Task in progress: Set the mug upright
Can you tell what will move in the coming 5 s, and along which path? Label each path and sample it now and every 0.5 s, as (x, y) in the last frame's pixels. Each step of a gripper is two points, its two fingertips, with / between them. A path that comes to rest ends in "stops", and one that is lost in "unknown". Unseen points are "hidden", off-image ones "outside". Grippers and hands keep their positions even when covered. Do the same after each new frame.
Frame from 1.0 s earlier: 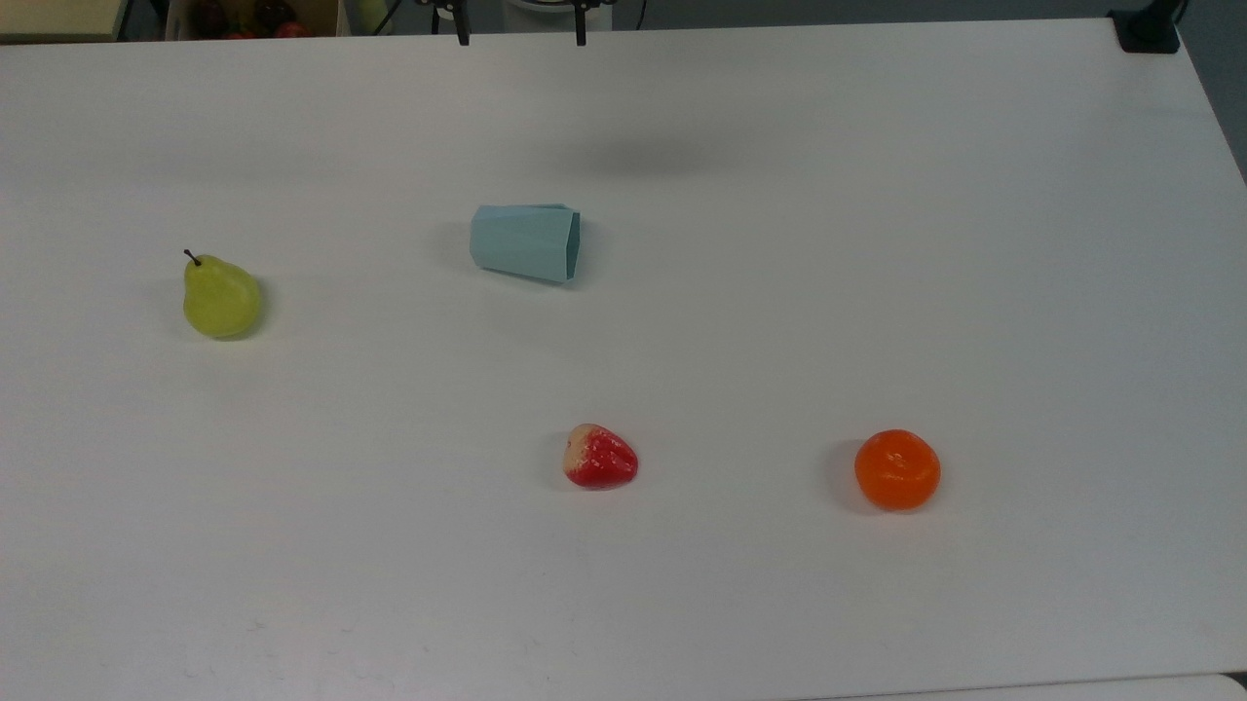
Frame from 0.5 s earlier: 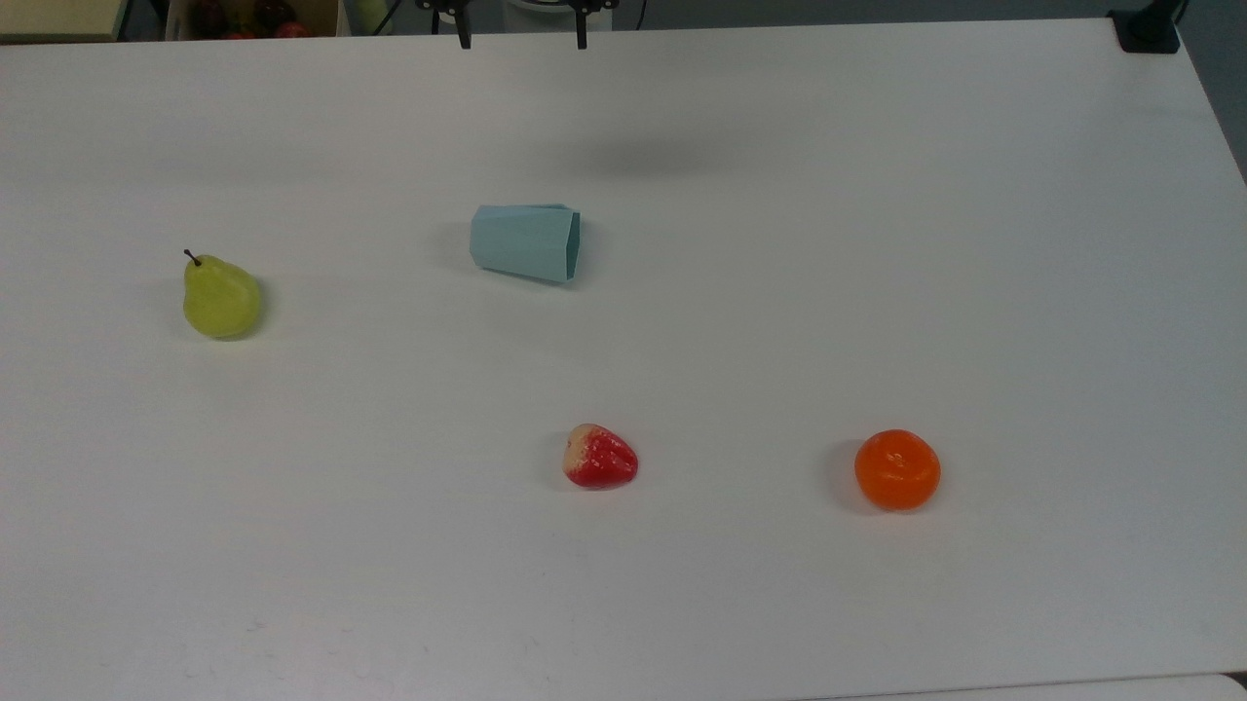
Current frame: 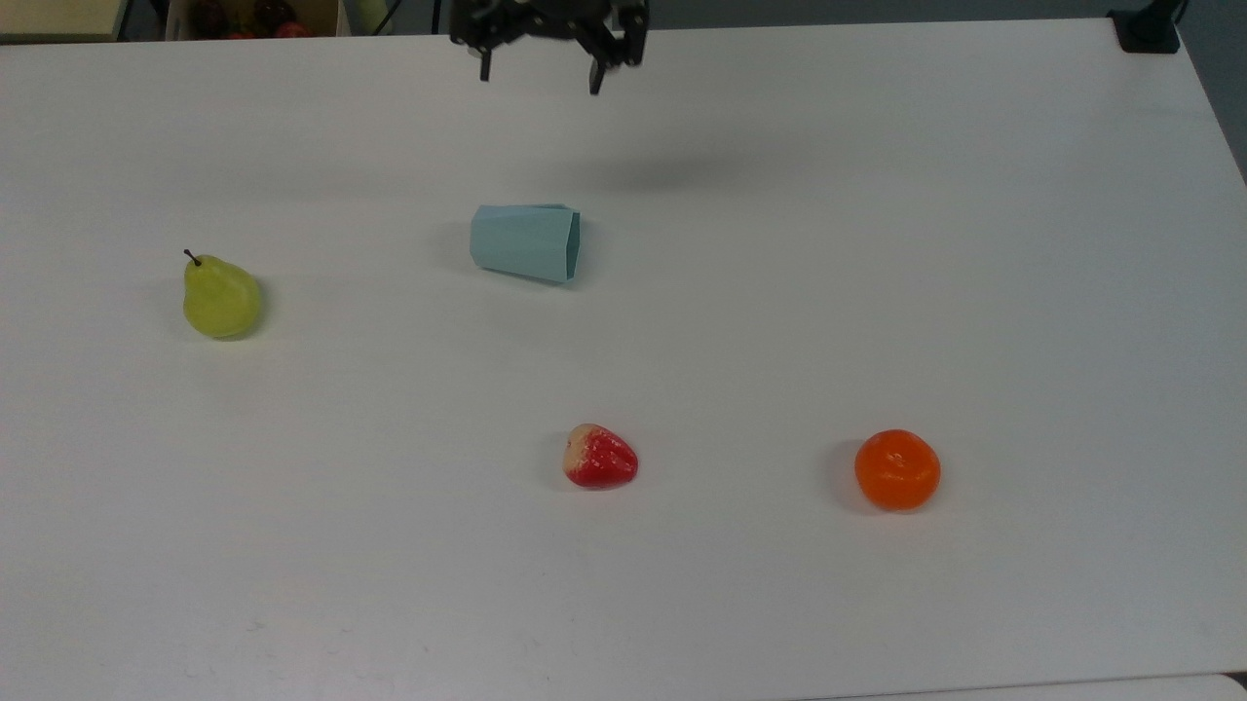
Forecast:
teal hexagonal mug: (526, 241) (526, 241) (526, 241) (525, 238) (522, 225) (524, 220) (588, 252) (662, 283) (689, 297) stops
robot gripper: (485, 80)/(594, 93) (530, 151)/(619, 177) (532, 204)/(600, 231) (507, 227)/(550, 247) (496, 234)/(523, 240) (492, 223)/(518, 230) (547, 259)/(575, 263) (620, 298)/(646, 297) (631, 308)/(675, 306) (583, 263)/(669, 262) (515, 146)/(622, 152)

